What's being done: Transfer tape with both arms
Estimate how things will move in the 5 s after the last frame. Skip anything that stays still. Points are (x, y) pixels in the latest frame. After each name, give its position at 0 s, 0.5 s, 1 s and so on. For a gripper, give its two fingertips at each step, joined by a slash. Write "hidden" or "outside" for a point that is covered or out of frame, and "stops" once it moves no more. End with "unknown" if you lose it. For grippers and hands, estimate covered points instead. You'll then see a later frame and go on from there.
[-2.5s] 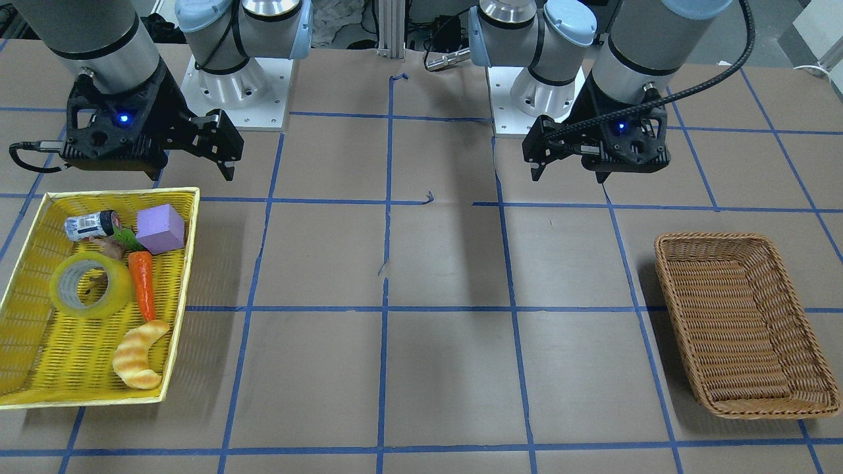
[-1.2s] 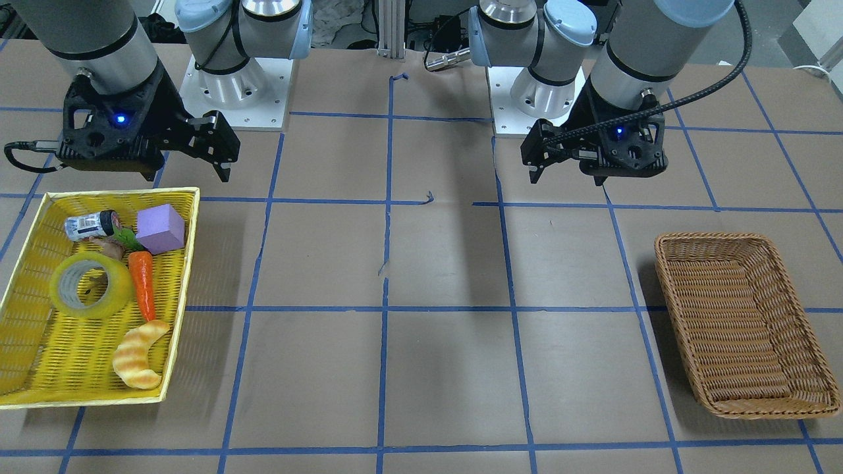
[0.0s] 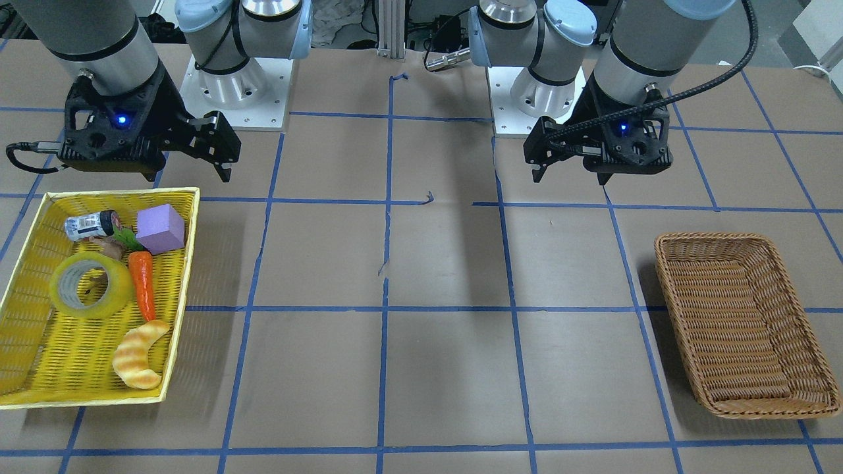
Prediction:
yellow tape roll: (90, 284) (90, 284) (90, 284) (90, 284) (88, 284) (84, 283) (88, 284) (126, 294) (223, 282) (342, 263) (394, 258)
robot's right gripper: (226, 176)/(159, 176) (197, 190)/(129, 187) (114, 251)/(46, 252) (120, 283)/(60, 294) (130, 280)/(75, 290) (123, 275)/(93, 279) (106, 273)/(93, 275) (130, 281)/(116, 282) (295, 273)/(282, 271) (411, 257)/(400, 255) (445, 250)/(434, 247)

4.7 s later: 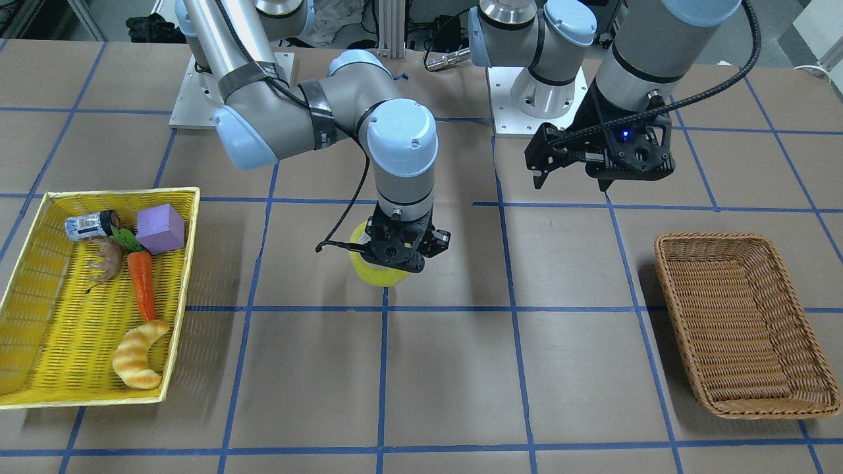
yellow tape roll: (379, 257) (400, 258) (421, 259) (421, 259) (421, 259) (421, 259) (421, 259) (425, 260) (435, 264) (446, 267) (504, 268)
robot's left gripper: (598, 186)/(539, 185) (597, 187)/(538, 185) (594, 187)/(535, 184) (561, 197)/(506, 192) (519, 235)/(467, 231) (475, 266)/(426, 262) (457, 268)/(412, 264) (463, 268)/(419, 264) (460, 267)/(428, 265) (455, 262)/(445, 262) (527, 275)/(516, 275)
robot's right gripper: (427, 252)/(417, 250) (448, 249)/(437, 247) (451, 256)/(412, 247) (348, 263)/(295, 250) (234, 224)/(170, 217) (213, 208)/(147, 202) (232, 193)/(168, 190) (232, 189)/(168, 187) (231, 189)/(166, 186) (230, 189)/(165, 186) (220, 189)/(153, 185)

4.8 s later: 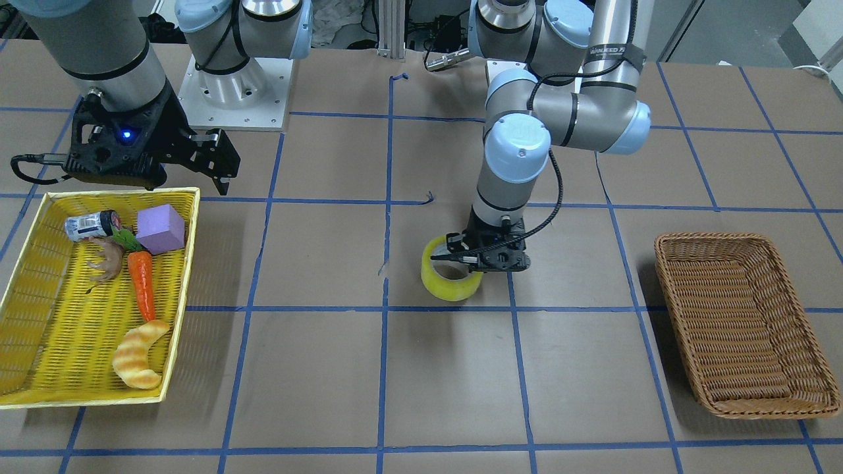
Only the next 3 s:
yellow tape roll: (452, 269) (582, 266) (693, 265) (729, 276) (731, 305) stops
robot's left gripper: (483, 269)/(473, 269) (619, 279)/(608, 278) (731, 265)/(720, 264) (775, 289)/(763, 288) (770, 310)/(744, 307) (781, 313)/(729, 309) (740, 276)/(689, 278)

